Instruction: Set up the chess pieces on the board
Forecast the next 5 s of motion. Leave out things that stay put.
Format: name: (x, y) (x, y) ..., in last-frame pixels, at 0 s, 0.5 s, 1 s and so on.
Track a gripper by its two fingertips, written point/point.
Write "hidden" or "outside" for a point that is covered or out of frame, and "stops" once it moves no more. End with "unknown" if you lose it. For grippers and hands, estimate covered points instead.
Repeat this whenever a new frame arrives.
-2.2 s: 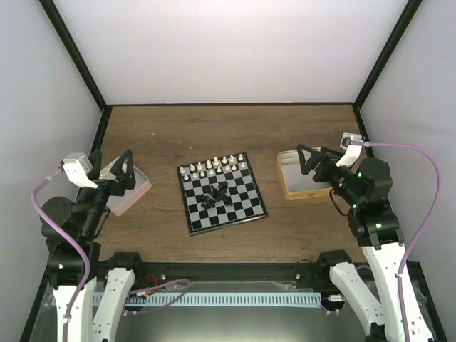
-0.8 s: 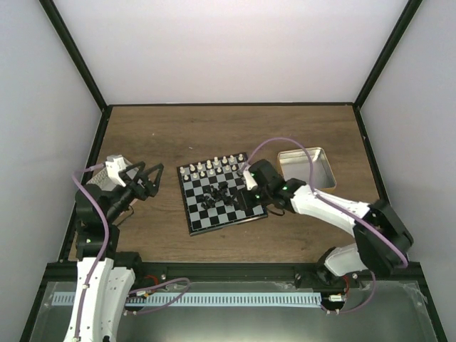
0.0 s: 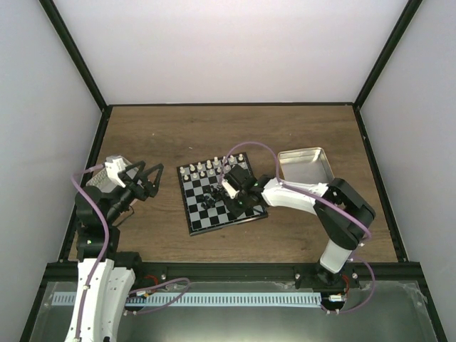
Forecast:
black chess pawn: hidden hidden hidden hidden (222, 192) (216, 189) (213, 187) (210, 184) (206, 180) hidden hidden
robot's left gripper: (144, 162)/(162, 165) (144, 163)/(162, 166) (144, 163)/(162, 166) (143, 163)/(162, 166) (163, 174)/(175, 169) (200, 188)/(211, 183) (207, 182)/(211, 178) (210, 181)/(211, 181) (206, 180)/(206, 180) (238, 187)/(239, 188) (252, 197)/(253, 197)
robot's right gripper: (228, 209)/(233, 204) (230, 204)/(235, 199) (226, 204)/(231, 200) (229, 205)/(231, 203) (226, 199)/(228, 198) (216, 187)/(217, 186) (212, 186)/(214, 185) (212, 188)/(213, 186) (215, 187)/(225, 181) (271, 162)/(284, 166) (305, 165)/(318, 174)

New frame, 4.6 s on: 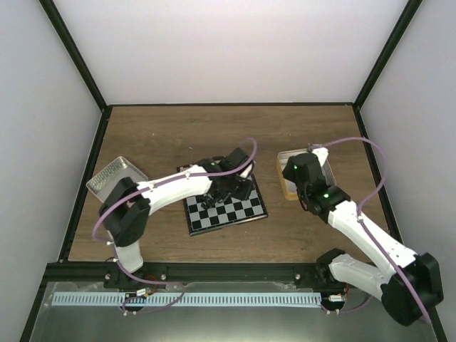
robot's left gripper: (246, 192)/(247, 192) (252, 197)/(254, 198) (254, 200)/(256, 200) (255, 198)/(258, 199) (254, 196)/(259, 198) (221, 170)/(230, 171) (167, 165)/(183, 162) (157, 177)/(176, 172) (160, 179)/(178, 174) stops
robot's right gripper: (289, 158)/(303, 164) (306, 165)/(319, 174) (305, 166)/(319, 175) (304, 166)/(318, 175) (300, 166)/(315, 174) (264, 170)/(279, 171) (225, 188)/(234, 186) (223, 200)/(229, 198) (223, 199)/(227, 198) (226, 197)/(227, 196) (242, 200)/(244, 199)

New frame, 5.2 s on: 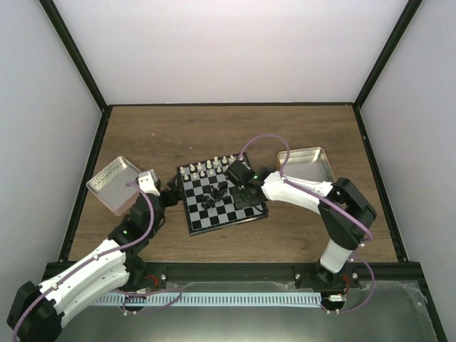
black chess pawn: (217, 195) (217, 195) (217, 195) (217, 195) (217, 195) (217, 195) (217, 195) hidden hidden (214, 187) (210, 185)
robot's left gripper: (160, 180)/(179, 175) (160, 180)/(179, 175) (160, 180)/(179, 175) (160, 180)/(179, 175) (160, 180)/(180, 175) (160, 180)/(180, 175) (161, 180)/(181, 176) (187, 183)/(205, 181) (209, 185)/(216, 179) (212, 183)/(215, 179) (214, 182)/(215, 180)
robot's right gripper: (244, 200)/(245, 199) (246, 202)/(248, 201) (239, 199)/(249, 196) (222, 200)/(231, 193) (225, 200)/(231, 195) (223, 200)/(228, 195) (225, 200)/(228, 198) (227, 194)/(229, 192) (220, 188)/(222, 187) (217, 187)/(219, 185) (216, 186)/(218, 185)

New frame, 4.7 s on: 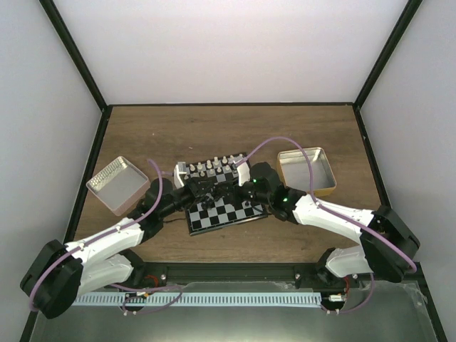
black chess pawn: (214, 187) (208, 184) (202, 180) hidden hidden hidden hidden hidden (238, 206) stops
robot's left gripper: (213, 182)/(215, 180) (215, 182)/(215, 181) (204, 175)/(205, 175) (227, 185)/(228, 186) (243, 203)/(244, 203) (240, 199)/(241, 200) (239, 201)/(241, 201) (233, 197)/(242, 199) (207, 173)/(216, 172) (187, 179)/(199, 177) (209, 175)/(220, 175)
robot's right gripper: (216, 186)/(218, 185) (216, 186)/(218, 185) (226, 180)/(238, 177) (264, 163)/(280, 168) (280, 160)/(295, 168) (279, 162)/(295, 170) (277, 163)/(293, 171) (277, 163)/(293, 171) (257, 167)/(271, 170) (226, 179)/(238, 179) (240, 177)/(249, 180)

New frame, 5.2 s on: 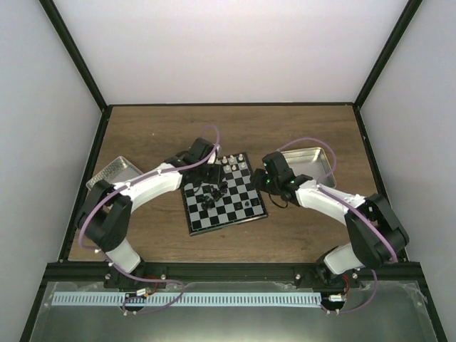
tall black chess piece: (223, 186) (223, 186) hidden hidden hidden (233, 181) (234, 181) (235, 181) (235, 181) (237, 179) hidden
robot's left gripper: (215, 173)/(224, 175) (215, 181)/(222, 184) (215, 181)/(221, 184) (216, 184)/(221, 187) (219, 185)/(223, 187) (228, 178)/(231, 180) (234, 180)/(236, 182) (235, 180)/(237, 183) (234, 180)/(237, 183) (220, 174)/(232, 183) (163, 153)/(186, 156)
robot's right gripper: (250, 177)/(260, 181) (252, 178)/(262, 181) (252, 178)/(261, 181) (252, 178)/(262, 181) (246, 177)/(255, 178) (243, 170)/(252, 167) (240, 168)/(248, 166) (239, 179)/(243, 179) (238, 177)/(239, 177) (238, 174)/(240, 174) (234, 185)/(236, 185)

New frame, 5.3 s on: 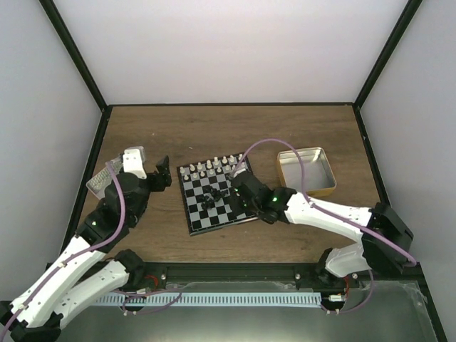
robot's left gripper: (143, 158)/(168, 157) (142, 159)/(167, 156) (143, 159)/(168, 156) (144, 158)/(169, 156) (144, 158)/(169, 156) (163, 160)/(187, 161) (216, 179)/(222, 182) (218, 188)/(226, 191) (214, 194)/(220, 196) (213, 198)/(218, 200) (215, 199)/(219, 201)
robot's right gripper: (230, 198)/(233, 197) (229, 206)/(232, 204) (229, 212)/(232, 210) (222, 207)/(233, 201) (222, 208)/(232, 203) (230, 182)/(242, 181) (247, 179)/(258, 181) (246, 182)/(257, 184) stops

